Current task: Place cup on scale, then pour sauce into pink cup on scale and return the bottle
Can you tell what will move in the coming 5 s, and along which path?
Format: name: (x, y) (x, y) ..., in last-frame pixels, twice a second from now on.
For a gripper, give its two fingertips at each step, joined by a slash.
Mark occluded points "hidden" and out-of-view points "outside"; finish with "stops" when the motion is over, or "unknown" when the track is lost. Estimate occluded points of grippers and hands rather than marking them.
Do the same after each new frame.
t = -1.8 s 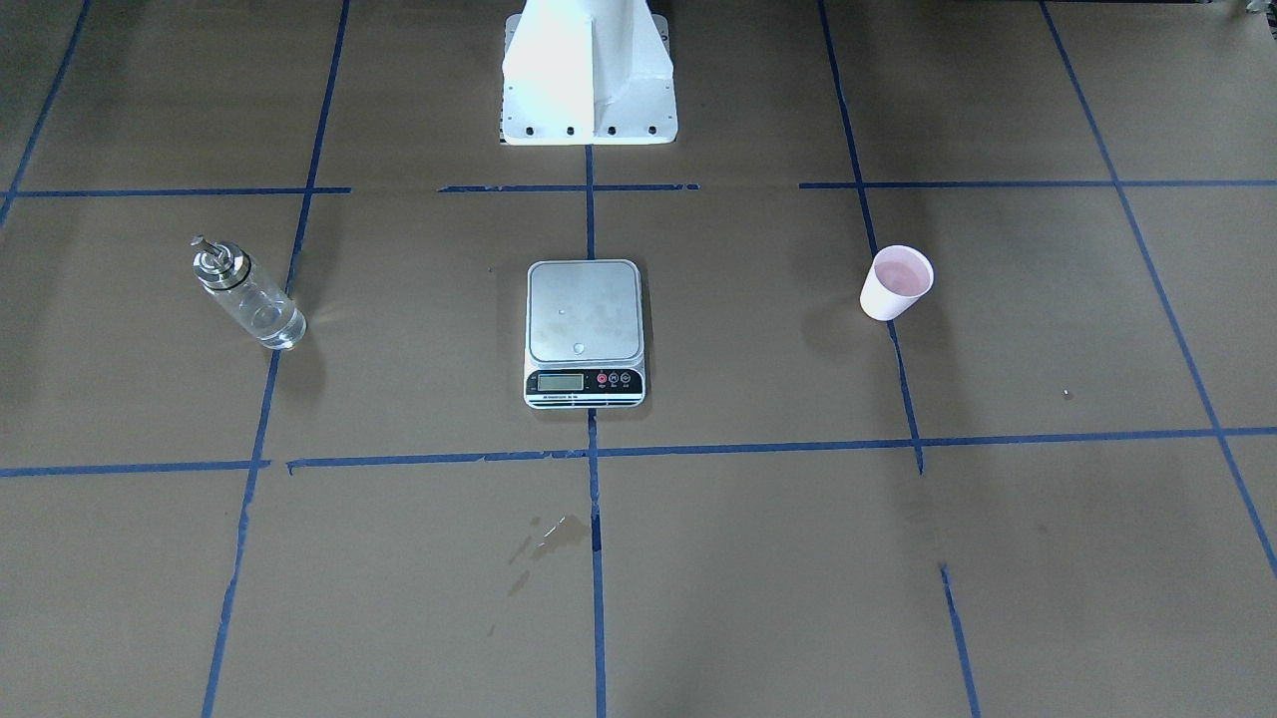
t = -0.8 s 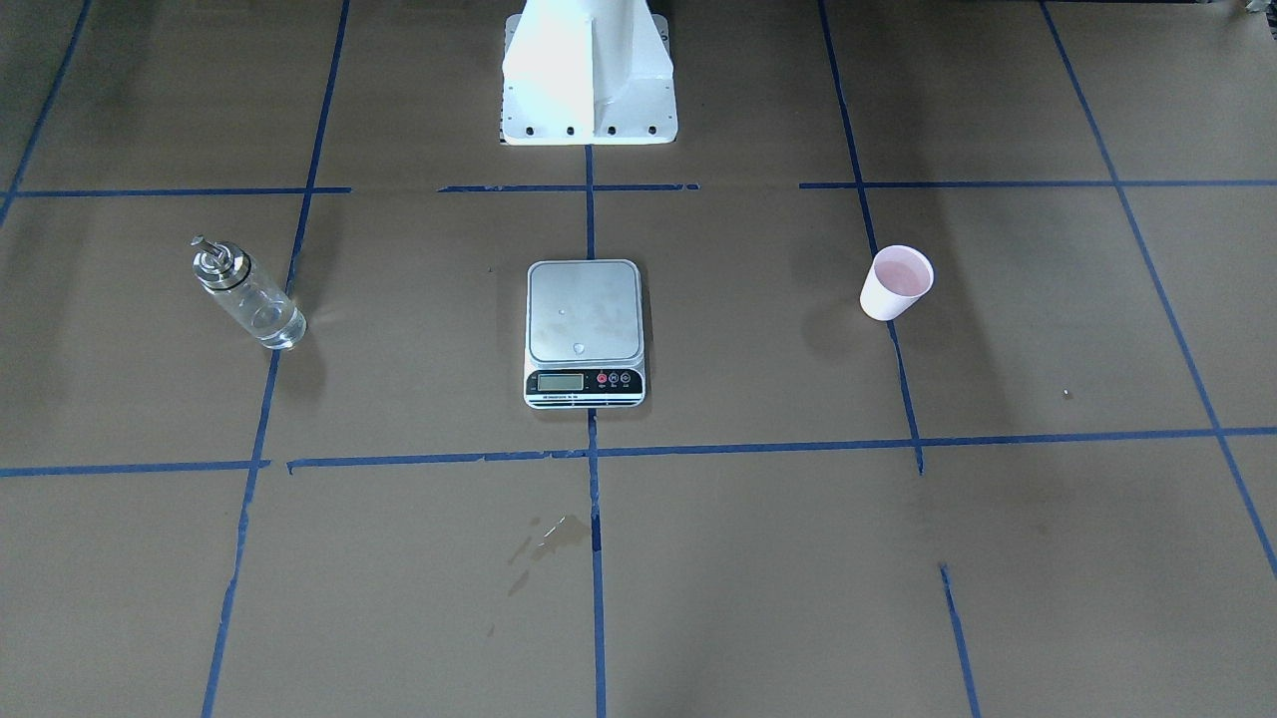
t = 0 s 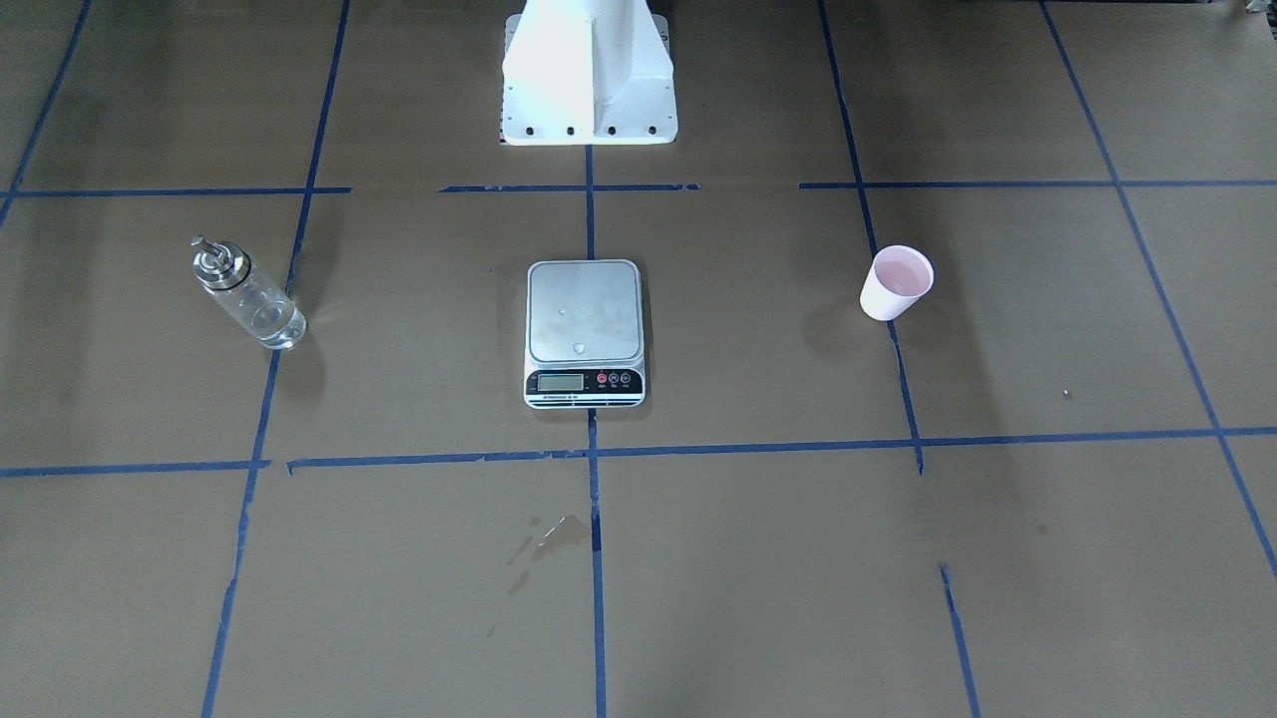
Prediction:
pink cup: (896, 283) (896, 283) (896, 283) (896, 283) (896, 283) (896, 283) (876, 293) (845, 309) (813, 325) (742, 322) (634, 299)
robot's left gripper: outside outside/(1217, 293) (1098, 317)/(1028, 288) (985, 294)/(926, 274) (967, 288)/(920, 274) (945, 286)/(908, 275) (924, 283)/(915, 280) (915, 283)/(914, 282) (871, 311)/(869, 310) (747, 315)/(745, 315) (625, 283)/(623, 283)

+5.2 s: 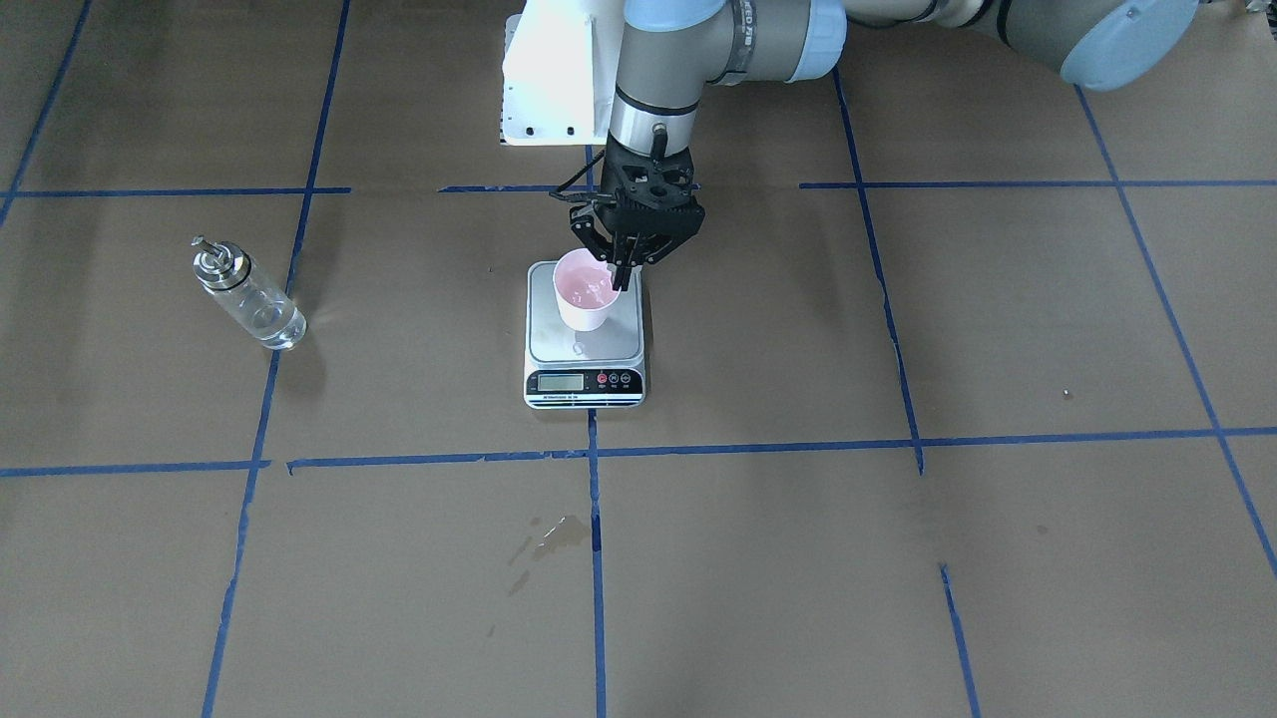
robot's left gripper: (613, 281)/(611, 281) (608, 278)/(606, 278) (608, 277)/(606, 277) (612, 277)/(601, 276) (634, 267)/(597, 264) (746, 276)/(667, 262) (947, 326)/(857, 310) (1148, 355)/(1054, 355) outside/(1245, 309) outside outside
robot's right gripper: outside outside outside outside outside outside outside outside (57, 216)/outside (195, 191)/(112, 198) (256, 183)/(176, 185)

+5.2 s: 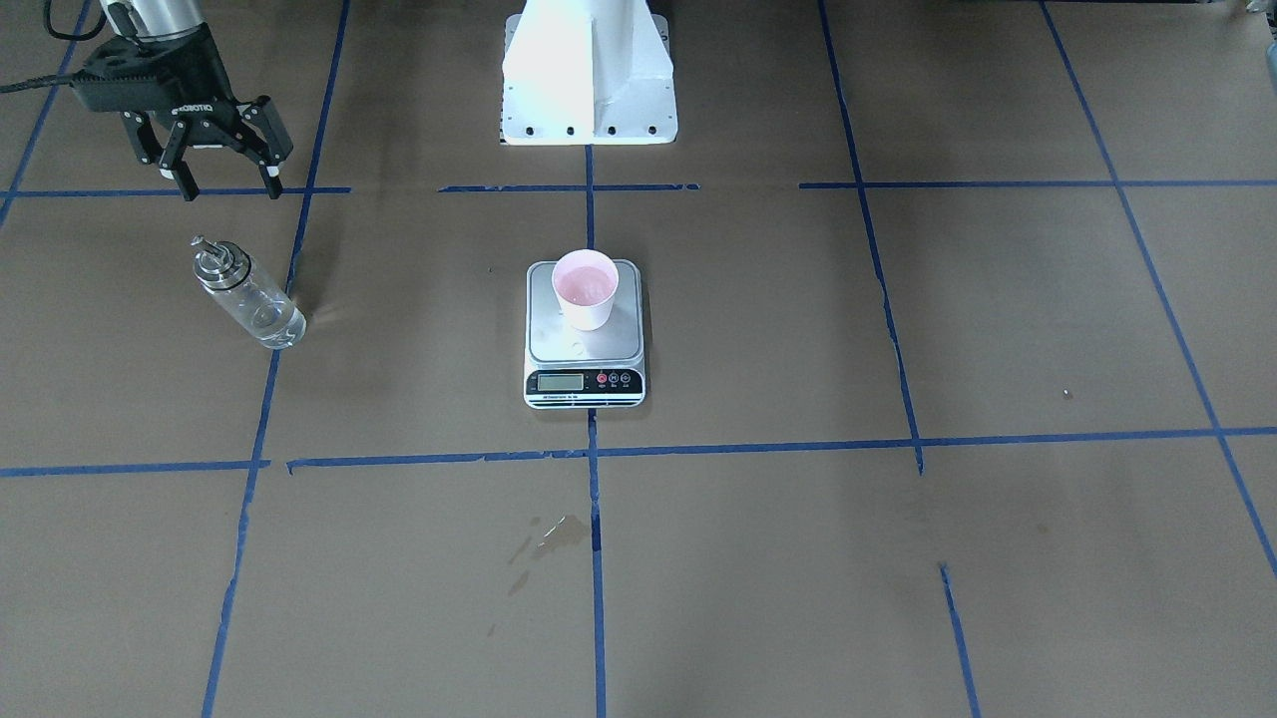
clear glass bottle with metal spout: (251, 295) (251, 295) (249, 295) (246, 295) (243, 296) (243, 297) (240, 293) (236, 288) (237, 285) (250, 284) (277, 286)
robot's right gripper: (276, 198)/(199, 200) (281, 269)/(209, 273) (281, 297)/(209, 299) (280, 302)/(208, 304) (285, 303)/(212, 305) (290, 305)/(218, 307) (282, 311)/(222, 312) (268, 316)/(215, 317) (274, 299)/(214, 305) (291, 302)/(227, 308) (324, 307)/(259, 313)

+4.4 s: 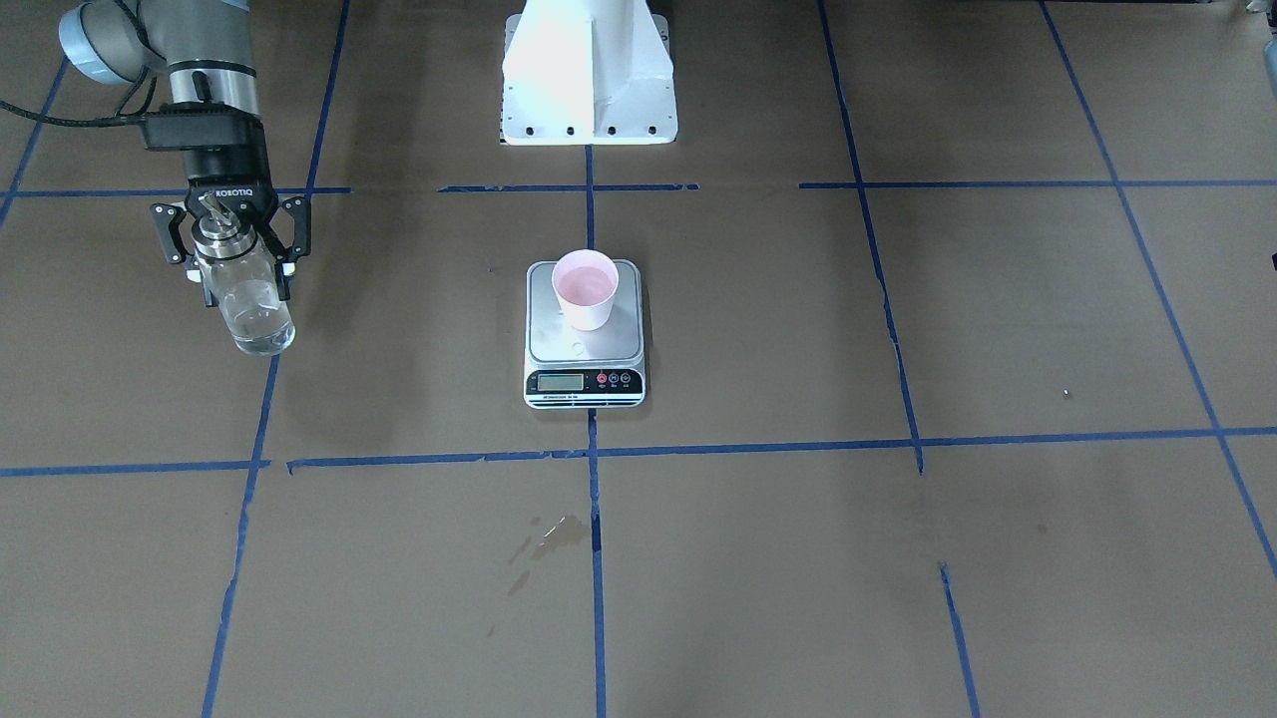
clear glass bottle with metal spout: (243, 283) (270, 286) (305, 285) (356, 278) (408, 271) (440, 276) (451, 295) stops
robot's right gripper: (282, 302)/(218, 307) (319, 307)/(255, 312) (333, 307)/(268, 312) (386, 307)/(326, 307) (440, 282)/(397, 280) (455, 286)/(424, 283) (457, 306)/(433, 302) (454, 313)/(445, 306) (448, 314)/(450, 306) (434, 319)/(442, 307) (434, 317)/(445, 304)

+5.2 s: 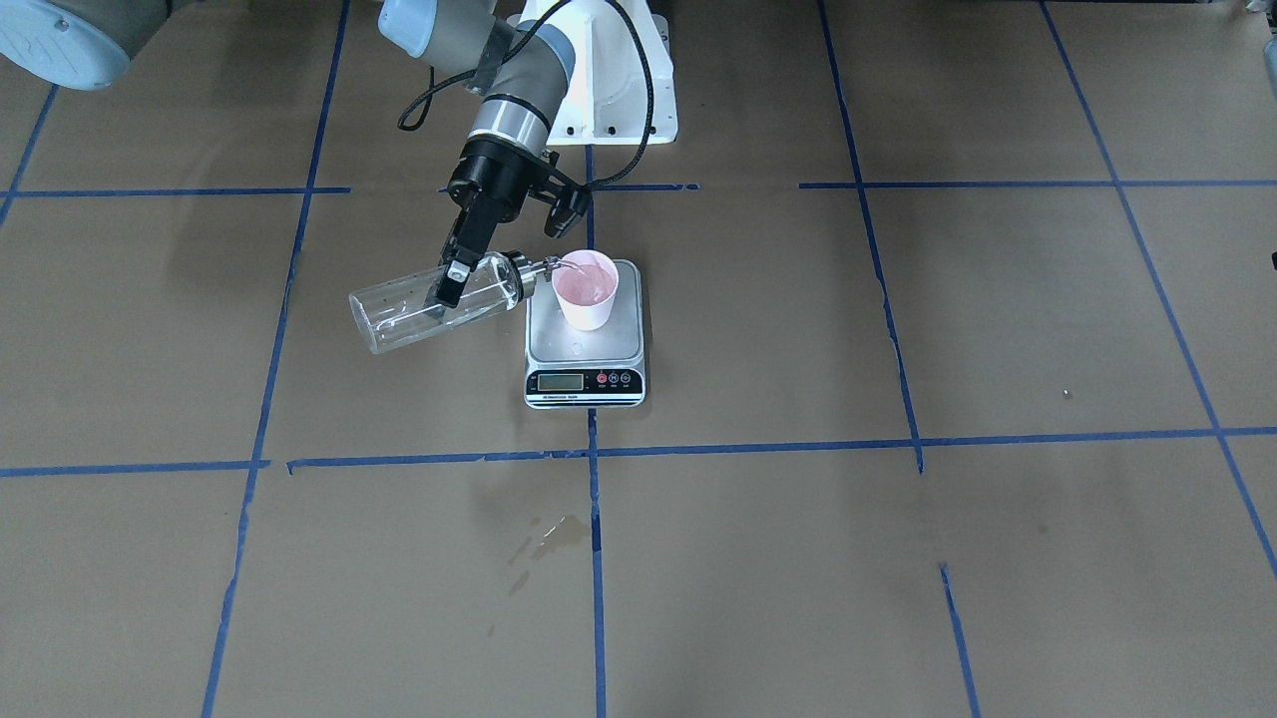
clear glass bottle with metal spout: (443, 301) (443, 301) (443, 301) (443, 301) (443, 301) (444, 293) (449, 277) (455, 259) (448, 257) (376, 270) (332, 281)
robot's right gripper: (434, 317)/(445, 304) (434, 317)/(445, 304) (434, 317)/(445, 304) (434, 317)/(445, 304) (434, 317)/(445, 304) (437, 312)/(440, 298) (449, 294)/(433, 280) (475, 279)/(427, 273) (480, 273)/(422, 276) (423, 288)/(365, 293) (337, 301)/(281, 305)

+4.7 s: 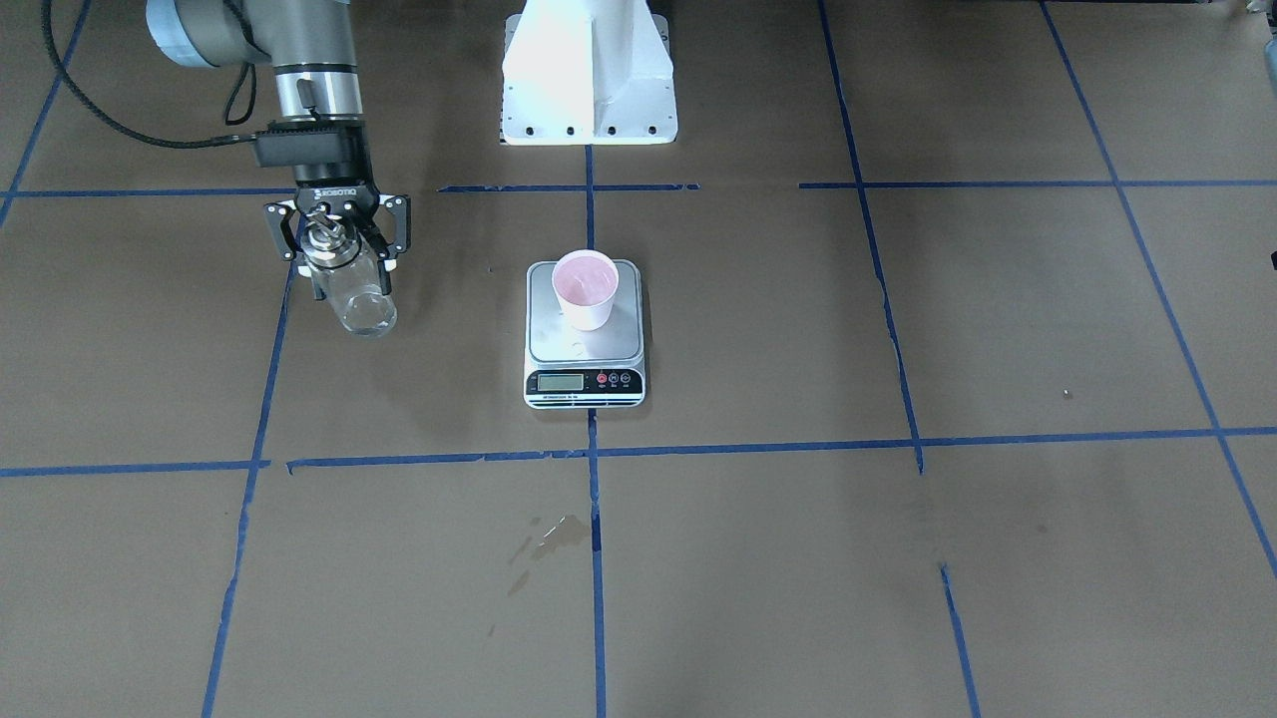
clear glass bottle with metal spout: (347, 275) (324, 284) (301, 292) (278, 300) (271, 306) stops
robot's right gripper: (388, 293)/(331, 298) (327, 305)/(272, 308) (316, 316)/(262, 317) (309, 321)/(257, 320) (303, 326)/(251, 325) (304, 326)/(251, 325) (313, 322)/(239, 320) (322, 314)/(249, 313) (333, 287)/(262, 289) (281, 262)/(211, 269) (126, 292)/(47, 302)

